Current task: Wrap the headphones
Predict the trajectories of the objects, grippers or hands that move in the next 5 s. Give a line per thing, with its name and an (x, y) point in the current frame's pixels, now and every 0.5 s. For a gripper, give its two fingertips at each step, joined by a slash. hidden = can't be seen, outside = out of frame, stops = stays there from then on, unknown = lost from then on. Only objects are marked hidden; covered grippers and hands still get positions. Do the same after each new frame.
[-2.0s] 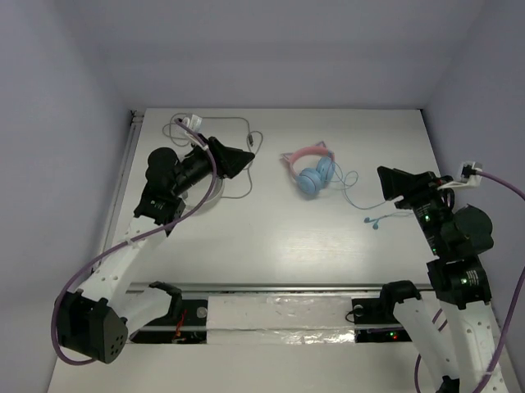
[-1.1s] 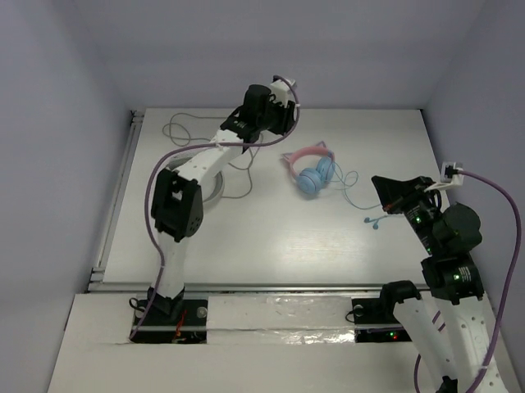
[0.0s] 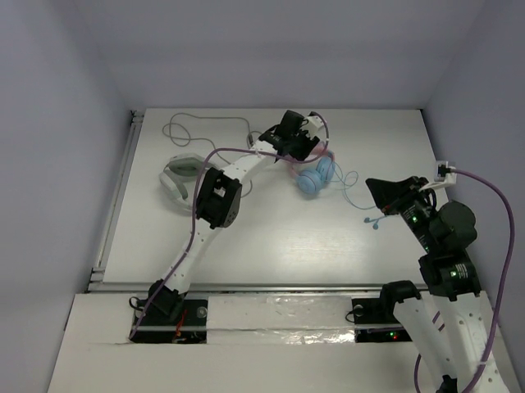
pink and blue cat-ear headphones: (312, 169) (313, 172) (312, 175) (312, 175) (314, 178) (314, 177) (294, 147) (284, 124) (286, 111) (280, 101) (245, 72)
robot's left gripper: (299, 149)/(307, 157) (298, 159)/(300, 161) (294, 160)/(305, 170) (295, 158)/(312, 170) (303, 165)/(307, 169) (295, 167)/(298, 168) (266, 115)/(269, 116) (261, 110)/(264, 111) (266, 99)/(269, 100) (264, 93)/(267, 93) (217, 76)/(219, 74)
robot's right gripper: (367, 178)/(369, 179) (368, 179)/(370, 179) (366, 180)/(368, 180) (364, 180)/(366, 180) (366, 181)/(368, 181) (366, 180)/(366, 180) (340, 167)/(353, 167) (323, 179)/(332, 175) (311, 185)/(319, 180) (301, 188)/(301, 188) (306, 199)/(306, 199)

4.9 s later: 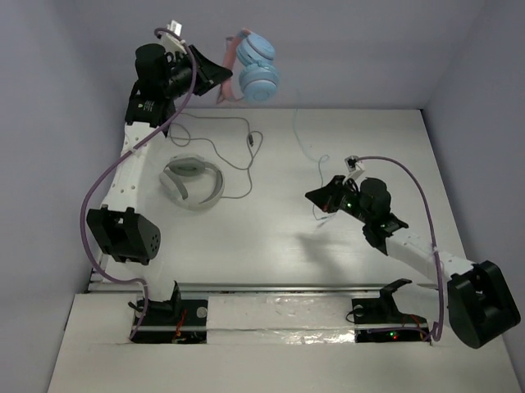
pink and blue cat-ear headphones: (251, 70) (231, 79) (242, 91) (262, 116) (275, 134) (272, 136) (272, 129) (281, 91) (263, 131) (281, 199) (293, 215)
robot's left gripper: (229, 73)/(231, 71) (209, 93)/(211, 90) (211, 92)/(214, 90) (239, 118)/(243, 118) (248, 124)/(251, 124) (246, 123)/(249, 123) (247, 116)/(250, 116) (252, 83)/(255, 82) (225, 122)/(229, 122) (257, 180)/(261, 181) (279, 196)/(281, 198)
robot's right gripper: (305, 194)/(305, 194) (301, 220)/(301, 220) (305, 204)/(324, 202) (296, 181)/(317, 173) (295, 169)/(314, 162) (290, 170)/(303, 162) (286, 182)/(287, 181) (295, 194)/(295, 194) (326, 176)/(326, 176) (314, 126)/(314, 126) (306, 139)/(306, 139)

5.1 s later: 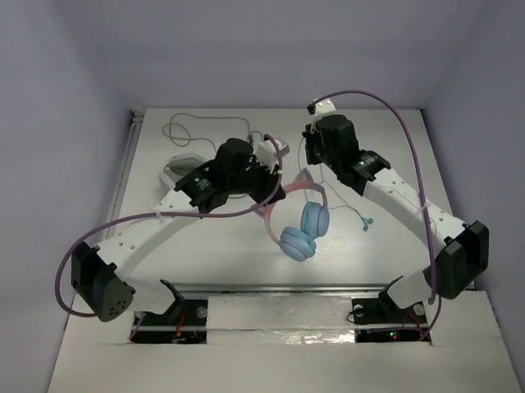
pink and blue cat-ear headphones: (296, 219) (295, 195) (299, 178) (295, 143) (281, 107) (265, 106) (260, 132) (275, 176) (271, 206) (274, 216) (285, 200)
robot's left gripper: (283, 192)/(285, 195) (276, 167)/(279, 169) (284, 154)/(286, 155) (279, 131)/(281, 132) (249, 103)/(252, 102) (226, 109)/(230, 107) (223, 134)/(227, 133) (239, 169)/(243, 169) (241, 195)/(245, 196) (247, 202)/(251, 204) (256, 183)/(260, 184)
robot's right gripper: (307, 145)/(307, 145) (315, 156)/(315, 156) (292, 173)/(292, 173) (277, 193)/(280, 190) (276, 219)/(276, 219) (283, 230)/(283, 230) (289, 227)/(289, 227) (296, 210)/(296, 210) (304, 191)/(304, 191) (309, 178)/(309, 178) (301, 194)/(302, 193)

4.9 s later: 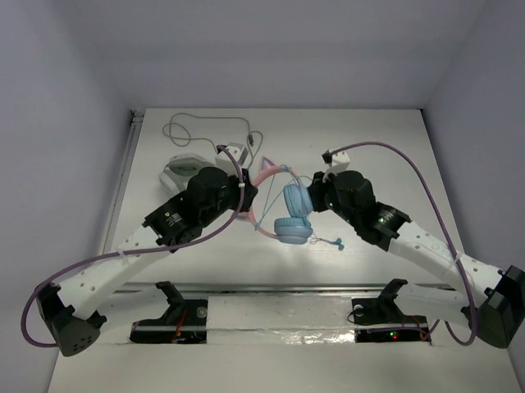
pink and blue cat-ear headphones: (281, 205) (295, 189) (301, 151) (304, 148) (306, 143) (306, 142) (306, 144) (306, 142) (304, 120) (301, 125) (299, 173)
robot's left gripper: (253, 188)/(256, 189) (266, 171)/(269, 172) (267, 132)/(271, 133) (271, 129)/(275, 130) (275, 123)/(278, 124) (274, 123)/(278, 124) (274, 123)/(278, 124) (274, 123)/(278, 124) (263, 101)/(267, 101) (268, 117)/(272, 117) (269, 170)/(273, 169)
robot's right gripper: (305, 189)/(306, 189) (296, 192)/(299, 190) (291, 201)/(294, 199) (288, 204)/(292, 202) (304, 196)/(308, 195) (303, 200)/(311, 198) (308, 197)/(321, 196) (302, 198)/(302, 198) (293, 211)/(293, 211) (282, 230)/(282, 230) (268, 231)/(268, 231)

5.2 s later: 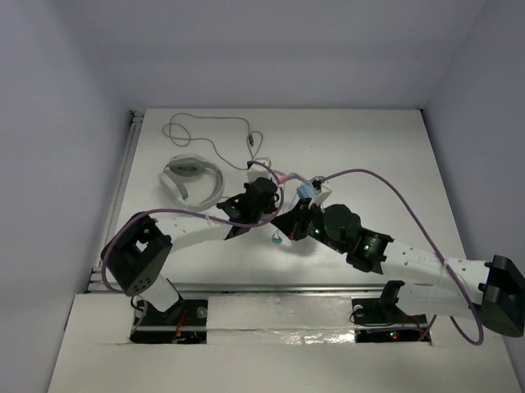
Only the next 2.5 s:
pink and blue cat-ear headphones: (299, 203) (300, 217) (306, 231) (305, 231) (312, 216) (320, 201)
robot's left gripper: (269, 195)/(272, 195) (274, 210)/(277, 210) (278, 221)/(281, 221) (276, 219)/(280, 219) (273, 209)/(277, 210) (291, 188)/(294, 189)
robot's right gripper: (271, 218)/(271, 218) (284, 199)/(284, 199) (300, 180)/(303, 182) (314, 177)/(315, 178) (346, 180)/(346, 180) (367, 194)/(369, 196)

